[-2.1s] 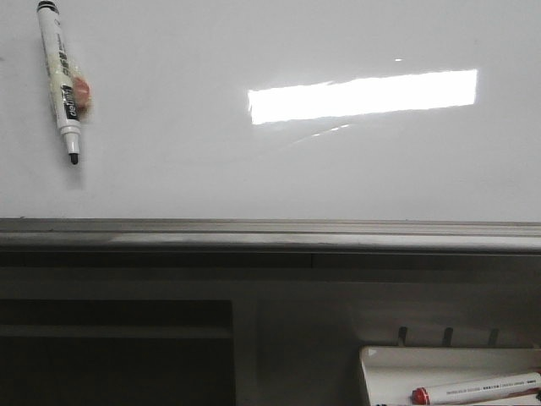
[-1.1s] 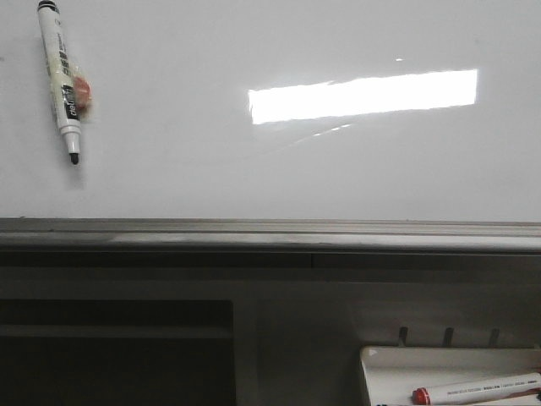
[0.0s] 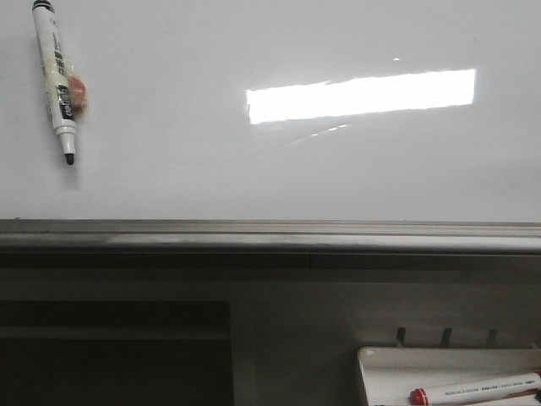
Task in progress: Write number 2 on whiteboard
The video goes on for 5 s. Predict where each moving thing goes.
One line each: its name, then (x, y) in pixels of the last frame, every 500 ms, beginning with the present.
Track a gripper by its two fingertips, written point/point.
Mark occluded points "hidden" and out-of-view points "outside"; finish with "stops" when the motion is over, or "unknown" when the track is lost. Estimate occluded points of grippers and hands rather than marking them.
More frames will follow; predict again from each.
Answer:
black whiteboard marker with taped red magnet: (62, 82) (62, 82) (62, 82) (63, 81) (74, 75) (95, 71) (111, 53) (101, 67) (103, 78) (93, 70) (185, 4)
left gripper: outside outside (48, 51)/(0, 4) (109, 99)/(69, 49) (123, 111)/(114, 60) (112, 125)/(112, 77) (91, 136)/(66, 99) (53, 181)/(33, 117) (44, 191)/(31, 121) (11, 184)/(25, 87) outside
right gripper: outside outside outside outside outside outside outside (325, 23)/(384, 24) (98, 12)/(200, 20) (113, 15)/(169, 19) outside

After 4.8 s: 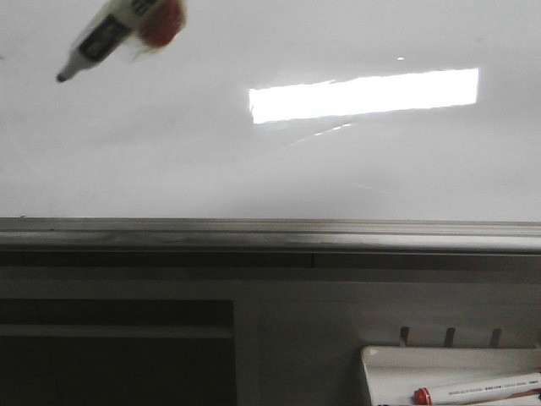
black whiteboard marker with taped red magnet: (142, 6) (238, 4) (260, 14) (333, 24) (359, 81) (384, 138) (370, 76) (221, 66) (173, 57) (171, 54) (101, 36)
left gripper: outside outside outside outside outside outside outside (140, 149)/(121, 88) (143, 130)/(122, 74) (144, 123)/(123, 74) (94, 99)/(76, 59)
right gripper: outside outside outside outside outside (434, 145)/(443, 144) (411, 48)/(427, 51) (251, 27)/(279, 38) (201, 18)/(234, 29) (199, 13)/(230, 23) outside

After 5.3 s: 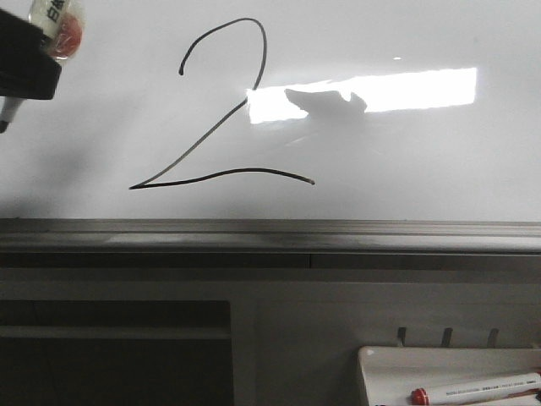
black whiteboard marker with taped red magnet: (48, 23) (40, 66) (50, 86) (56, 89) (58, 89) stops
left gripper: (57, 83)/(41, 47) (59, 112)/(48, 42) (70, 132)/(56, 57) outside outside outside outside outside outside outside outside

